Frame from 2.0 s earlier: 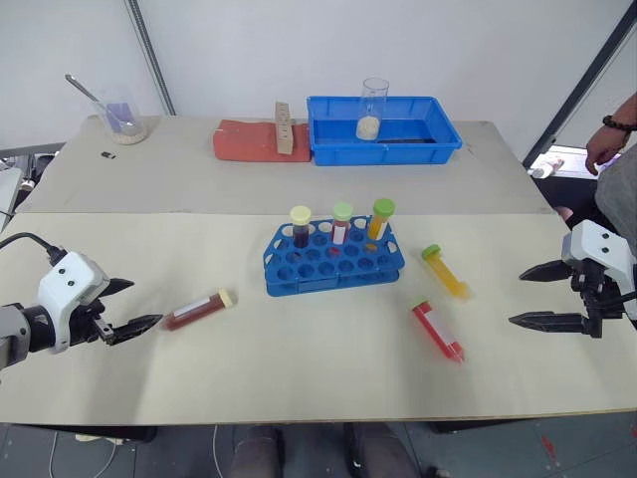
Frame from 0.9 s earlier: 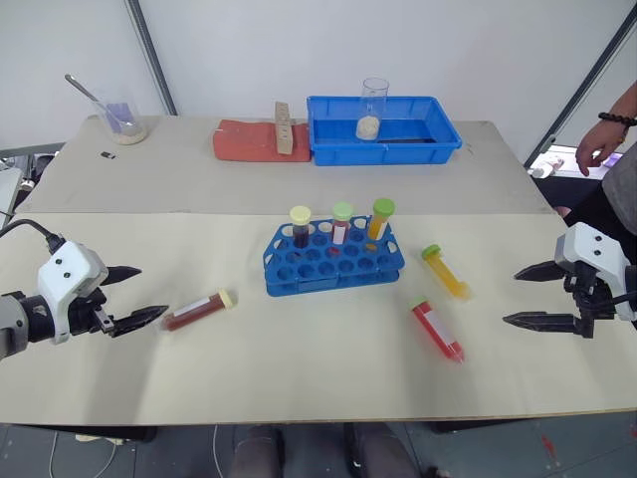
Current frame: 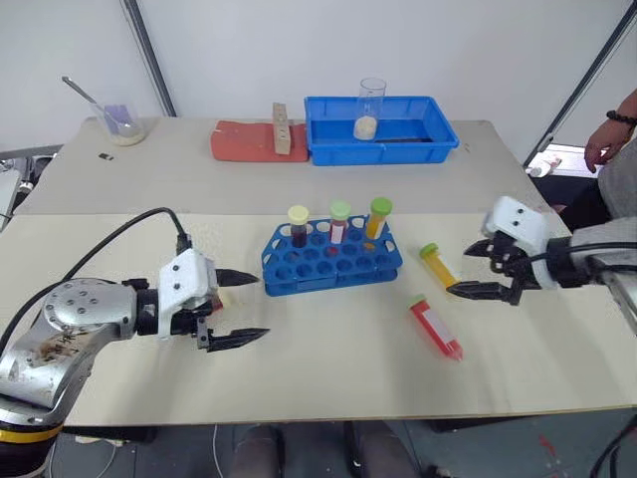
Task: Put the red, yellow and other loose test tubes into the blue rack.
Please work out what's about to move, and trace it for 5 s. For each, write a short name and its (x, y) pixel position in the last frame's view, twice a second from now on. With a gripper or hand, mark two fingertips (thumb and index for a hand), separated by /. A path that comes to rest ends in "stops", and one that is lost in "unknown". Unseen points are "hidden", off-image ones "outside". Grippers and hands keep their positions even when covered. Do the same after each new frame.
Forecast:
yellow test tube with green cap: (446, 272) (446, 272) (452, 271) (453, 273) (452, 269) (450, 226) (386, 233) (391, 234) (380, 234) (382, 237) (382, 242)
left gripper: (260, 279)/(270, 330) (300, 293)/(306, 348) (311, 284)/(321, 340) (313, 268)/(322, 323) (312, 257)/(321, 312) (297, 246)/(310, 295) (302, 247)/(313, 298) (306, 245)/(318, 296) (295, 232)/(311, 280) (290, 222)/(312, 266) (284, 225)/(305, 270)
right gripper: (463, 253)/(446, 289) (432, 227)/(427, 270) (429, 228)/(433, 269) (438, 233)/(435, 270) (444, 246)/(433, 266) (445, 208)/(429, 221) (395, 215)/(370, 223) (401, 218)/(378, 223) (389, 221)/(366, 224) (392, 225)/(370, 226) (412, 237)/(385, 252)
human hand: (602, 162)/(593, 173) (595, 166)/(586, 178) (590, 171)/(581, 183) (589, 166)/(582, 178) (591, 167)/(583, 178) (594, 166)/(587, 175) (595, 172)/(592, 182) (584, 176)/(579, 182) (574, 177)/(567, 180) (577, 180)/(570, 182) (578, 183)/(570, 185)

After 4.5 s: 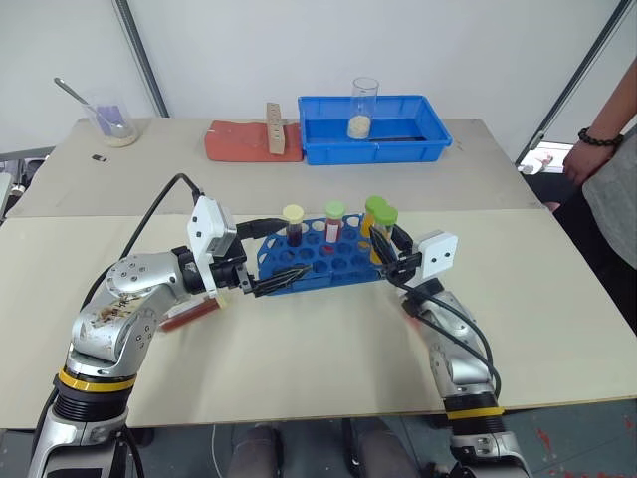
red test tube with pale green cap: (429, 324) (429, 324) (429, 324) (432, 324) (433, 325) (435, 324) (344, 281) (338, 231) (340, 237) (340, 239) (343, 242)
left gripper: (290, 222)/(312, 266) (284, 225)/(305, 270) (279, 228)/(299, 275) (294, 244)/(308, 297) (299, 255)/(314, 308) (299, 255)/(316, 308) (262, 249)/(274, 300) (261, 250)/(270, 305) (266, 259)/(272, 314) (265, 257)/(271, 311) (265, 255)/(273, 308)
right gripper: (392, 225)/(370, 226) (412, 237)/(385, 252) (433, 249)/(399, 279) (440, 286)/(412, 314) (420, 285)/(408, 327) (420, 290)/(417, 325) (350, 269)/(331, 285) (349, 217)/(325, 224) (350, 225)/(327, 230) (350, 227)/(327, 232) (354, 230)/(330, 234)
human hand: (577, 180)/(570, 182) (578, 183)/(570, 185) (578, 186)/(570, 188) (585, 186)/(577, 187) (598, 177)/(589, 175) (593, 177)/(583, 172) (595, 175)/(586, 170) (600, 177)/(591, 172) (593, 178)/(583, 173) stops

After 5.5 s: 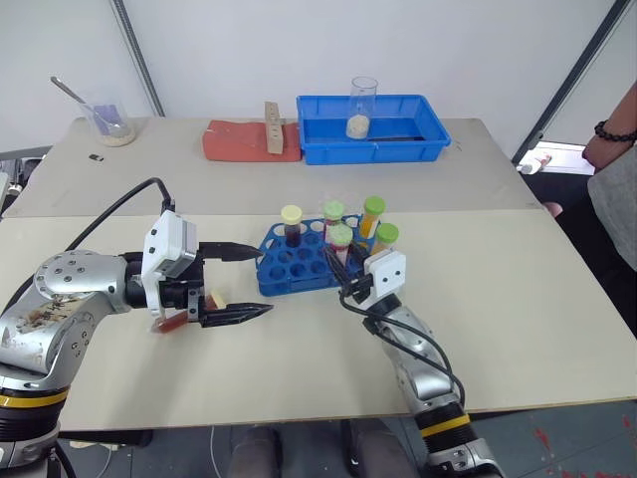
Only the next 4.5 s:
yellow test tube with green cap: (381, 249) (378, 250) (390, 251) (390, 251) (388, 249) (400, 252) (391, 250) stops
red test tube with pale green cap: (338, 253) (337, 256) (348, 257) (348, 257) (347, 255) (357, 257) (349, 254) stops
dark brown test tube with cream cap: (190, 313) (185, 314) (197, 310) (197, 310) (198, 308) (240, 236) (304, 234) (316, 241) (314, 244) (313, 248)
left gripper: (265, 253)/(274, 306) (218, 260)/(234, 305) (177, 283)/(191, 326) (202, 286)/(211, 322) (208, 294)/(213, 312) (249, 224)/(255, 241) (305, 216)/(320, 232) (316, 226)/(332, 237) (312, 230)/(330, 242) (307, 235)/(327, 248)
right gripper: (352, 242)/(324, 248) (356, 267)/(330, 297) (345, 307)/(350, 363) (346, 306)/(350, 364) (355, 300)/(358, 358) (374, 293)/(374, 350) (384, 273)/(371, 323) (387, 274)/(371, 323) (390, 268)/(373, 315) (394, 261)/(374, 307)
human hand: (597, 169)/(587, 164) (589, 178)/(579, 173) (602, 185)/(593, 181) (598, 180)/(588, 176) (600, 179)/(590, 175) (617, 187)/(608, 182) (602, 184)/(592, 179) (612, 177)/(600, 166) outside outside

